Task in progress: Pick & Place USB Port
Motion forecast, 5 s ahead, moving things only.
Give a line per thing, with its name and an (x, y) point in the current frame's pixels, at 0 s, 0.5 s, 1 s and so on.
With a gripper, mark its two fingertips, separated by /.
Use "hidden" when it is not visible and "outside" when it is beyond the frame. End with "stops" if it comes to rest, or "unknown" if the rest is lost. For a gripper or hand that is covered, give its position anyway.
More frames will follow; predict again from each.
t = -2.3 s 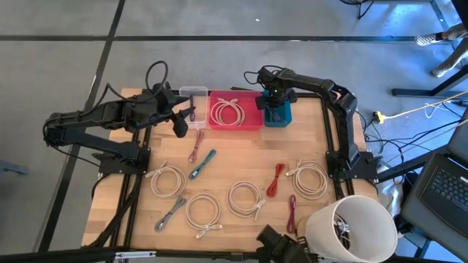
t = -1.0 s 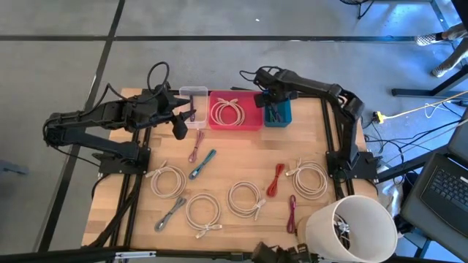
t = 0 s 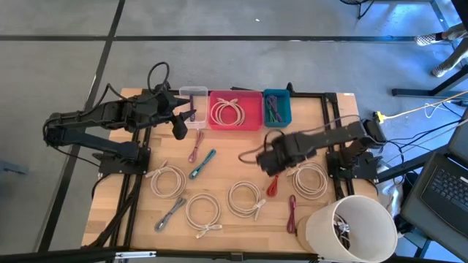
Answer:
coiled white cable: (309, 180) (309, 180) (309, 180) (301, 172) (272, 134) (243, 101) (239, 103) (244, 112) stops
robot's right gripper: (284, 164)/(293, 160) (296, 191)/(304, 188) (295, 190)/(302, 187) (295, 183)/(296, 182) (259, 145)/(261, 145) (224, 102)/(225, 101) (230, 108)/(230, 108) (235, 123)/(236, 122) (234, 122)/(237, 121) (230, 113)/(237, 107) (243, 145)/(250, 138)

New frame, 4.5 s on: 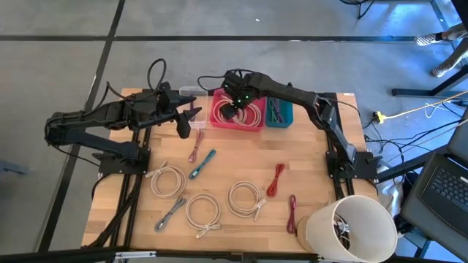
teal cable bundle: (202, 164) (202, 164) (202, 164) (202, 164) (202, 164) (202, 164) (202, 164) (213, 157) (209, 134) (201, 109) (195, 97)
robot's left gripper: (197, 99)/(201, 108) (196, 100)/(201, 109) (194, 103)/(199, 112) (177, 116)/(183, 123) (188, 141)/(194, 146) (200, 158)/(204, 164) (201, 162)/(205, 167) (212, 159)/(213, 160) (209, 106)/(210, 106) (197, 84)/(197, 84) (196, 102)/(197, 102)
robot's right gripper: (230, 113)/(237, 107) (243, 145)/(250, 138) (246, 173)/(256, 167) (262, 158)/(273, 155) (283, 140)/(294, 138) (285, 132)/(296, 129) stops

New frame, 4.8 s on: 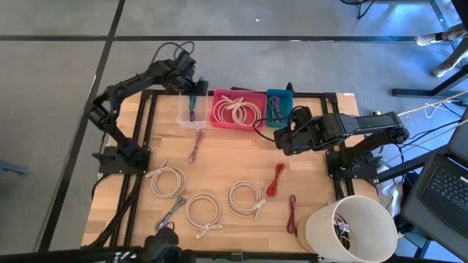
teal cable bundle: (196, 94) (194, 101) (192, 107) (193, 107) (194, 107) stops
robot's left gripper: (197, 95)/(198, 95) (194, 109)/(194, 110) (193, 107)/(194, 107) (197, 109)/(197, 109) (196, 109)/(198, 109) (195, 104)/(202, 104) (180, 103)/(186, 106) (164, 119)/(171, 122) (165, 110)/(172, 114) (167, 104)/(174, 108) (167, 104)/(174, 108)
robot's right gripper: (285, 129)/(296, 126) (285, 130)/(296, 126) (285, 133)/(296, 128) (285, 133)/(296, 128) (285, 133)/(296, 128) (285, 132)/(296, 128) (285, 133)/(296, 129) (281, 163)/(291, 162) (277, 179)/(286, 179) (272, 175)/(281, 176) (275, 174)/(276, 174)

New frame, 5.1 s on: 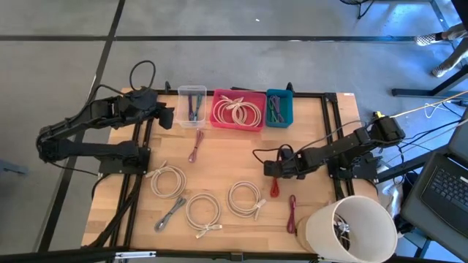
red cable bundle: (276, 181) (275, 145) (276, 113) (279, 107) (276, 107) (274, 108) stops
robot's right gripper: (274, 174)/(274, 174) (263, 153)/(264, 153) (273, 102)/(274, 102) (279, 98)/(279, 98) (274, 101)/(275, 101) (272, 102)/(273, 102) (272, 105)/(272, 105) (268, 102)/(274, 102) (270, 95)/(277, 94) (269, 102)/(276, 100) (269, 105)/(277, 103)

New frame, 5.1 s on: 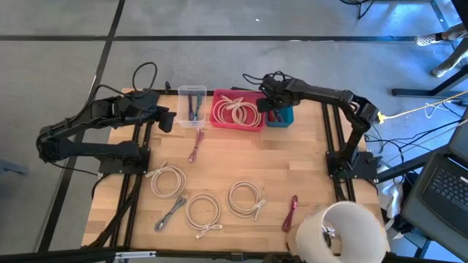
red cable bundle: (272, 110) (267, 119) hidden (267, 123) stops
coiled white cable: (245, 199) (245, 199) (245, 199) (245, 199) (245, 199) (245, 199) (246, 198) (246, 198) (233, 148) (232, 101) (233, 107)
teal plastic bin: (279, 108) (276, 117) (275, 121) stops
robot's left gripper: (170, 110)/(176, 114) (170, 110)/(176, 114) (170, 110)/(176, 114) (171, 111)/(177, 116) (172, 112)/(177, 117) (177, 115)/(183, 120) stops
robot's right gripper: (270, 106)/(277, 105) (273, 132)/(281, 131) (271, 124)/(279, 122) (267, 117)/(274, 115) (257, 159)/(261, 156) (257, 183)/(260, 179) (252, 189)/(256, 183) (252, 186)/(252, 186) (239, 135)/(240, 135) (243, 92)/(243, 92) (242, 99)/(243, 98)

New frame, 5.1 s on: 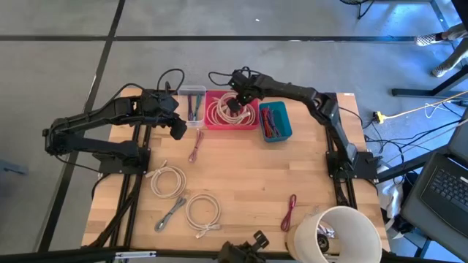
maroon cable bundle: (289, 214) (289, 214) (289, 214) (289, 214) (289, 214) (289, 214) (289, 214) (289, 214) (284, 209) (262, 182) (240, 155)
robot's left gripper: (180, 116)/(186, 122) (180, 116)/(186, 122) (197, 125)/(200, 133) (215, 137)/(217, 146) (205, 128)/(208, 135) (201, 127)/(205, 135) (201, 127)/(204, 134) (200, 124)/(204, 132) stops
robot's right gripper: (242, 100)/(242, 100) (238, 94)/(244, 91) (232, 85)/(240, 79) (251, 128)/(257, 120) (252, 176)/(259, 170) (277, 187)/(287, 185) (285, 203)/(295, 201) (286, 214)/(296, 213) (289, 212)/(295, 211) (274, 196)/(274, 196) (239, 159)/(239, 159)

